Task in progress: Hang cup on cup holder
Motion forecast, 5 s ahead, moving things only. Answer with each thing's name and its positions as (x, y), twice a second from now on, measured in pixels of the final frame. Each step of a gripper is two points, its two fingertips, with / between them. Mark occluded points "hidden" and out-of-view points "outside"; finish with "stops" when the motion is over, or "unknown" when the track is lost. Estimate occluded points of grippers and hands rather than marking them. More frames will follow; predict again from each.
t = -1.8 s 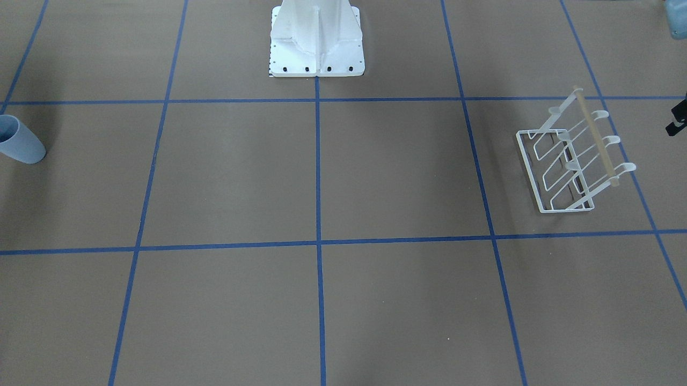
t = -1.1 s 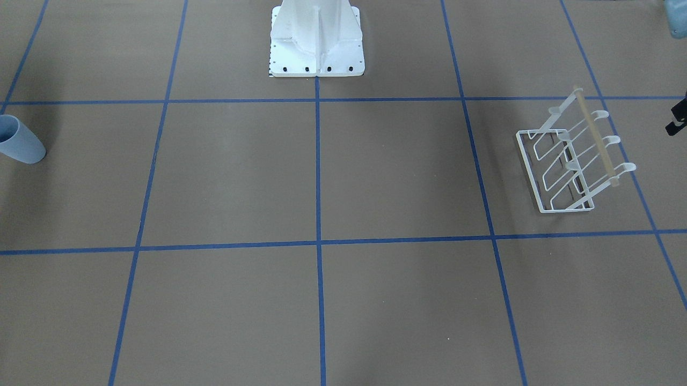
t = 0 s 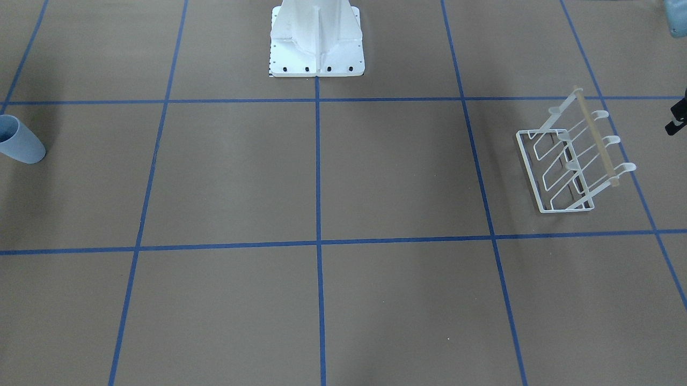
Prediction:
robot's right gripper: outside outside outside outside outside outside (4, 126)/outside (7, 136)/outside (6, 139)/outside outside outside

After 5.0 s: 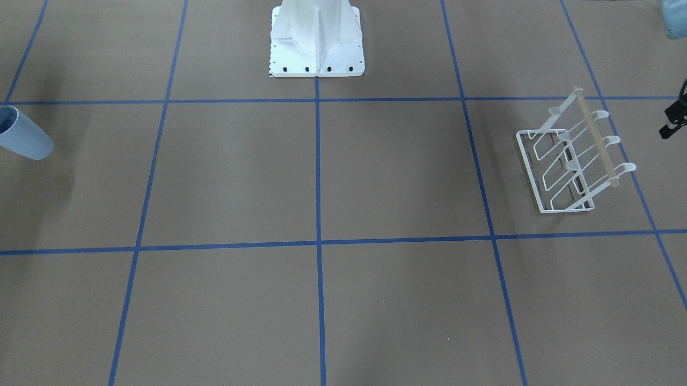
light blue cup: (23, 133) (32, 143) (74, 173) (148, 161) (228, 138) (254, 109) (275, 80) (295, 50) (303, 38) (309, 27) (314, 18)
robot's left gripper: outside/(664, 135) (671, 158)/(627, 147) (609, 169)/(568, 160) (538, 167)/(502, 157) (473, 154)/(442, 145) (426, 142)/(403, 133) (394, 118)/(384, 104) (384, 98)/(378, 80) (369, 77)/(363, 56) (361, 52)/(365, 27) (354, 40)/(362, 16)
robot's right gripper: outside (19, 157)/(17, 157) (50, 176)/(48, 177) (140, 176)/(139, 176) (211, 143)/(210, 143) (244, 107)/(243, 108) (270, 75)/(270, 76) (277, 54)/(276, 54) (283, 42)/(283, 42) (291, 31)/(290, 32) (295, 18)/(295, 19)

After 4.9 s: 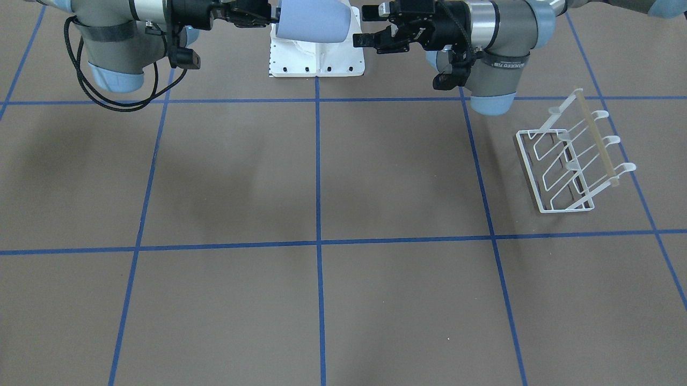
light blue cup: (313, 18) (317, 17) (321, 15) (323, 14) (325, 14) (326, 15) (362, 45) (429, 100) (492, 144) (548, 167) (604, 191)
robot's left gripper: (355, 40)/(362, 16) (352, 36)/(360, 12) (344, 35)/(353, 12) (340, 32)/(349, 10) (337, 29)/(345, 8) (335, 27)/(341, 10) (344, 33)/(350, 15) (404, 91)/(407, 71) (528, 159)/(517, 144) (640, 196)/(617, 187) (672, 204)/(642, 197)
robot's right gripper: (294, 20)/(294, 20) (299, 18)/(298, 19) (302, 16)/(302, 16) (306, 17)/(306, 17) (308, 17)/(307, 17) (308, 18)/(307, 21) (283, 18)/(284, 34) (207, 59)/(208, 85) (115, 128)/(106, 156) (31, 185)/outside outside

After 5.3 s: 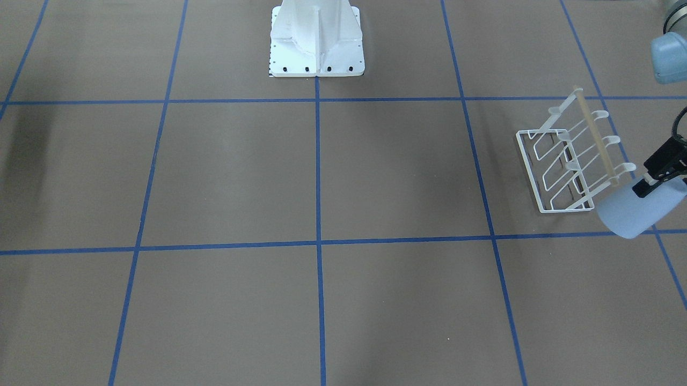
light blue cup: (640, 206) (619, 177) (605, 170) (592, 166) (581, 162) (574, 165) (567, 168) (561, 173) (555, 178) stops
robot's left gripper: (662, 197)/(631, 193) (641, 165)/(607, 166) (623, 159)/(589, 160) (609, 156)/(576, 157) (604, 153)/(572, 155) (592, 155)/(560, 157) (591, 162)/(560, 163) (591, 164)/(558, 165) (595, 159)/(554, 158) (661, 143)/(615, 135) outside/(667, 117)

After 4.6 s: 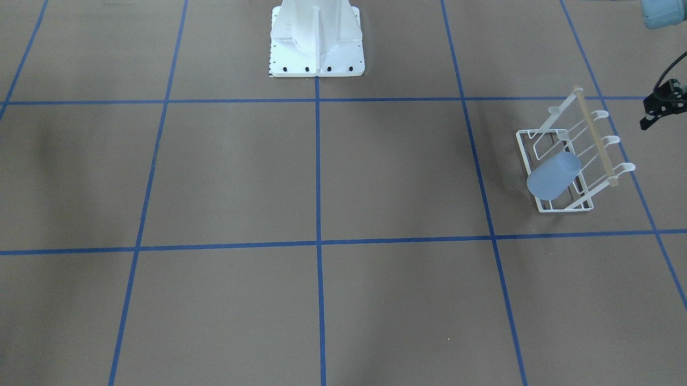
robot's left gripper: (686, 136)/(640, 128) outside/(668, 115) outside/(675, 108) outside/(682, 107) outside/(683, 110) outside/(683, 109) outside/(682, 109) outside/(682, 110) stops

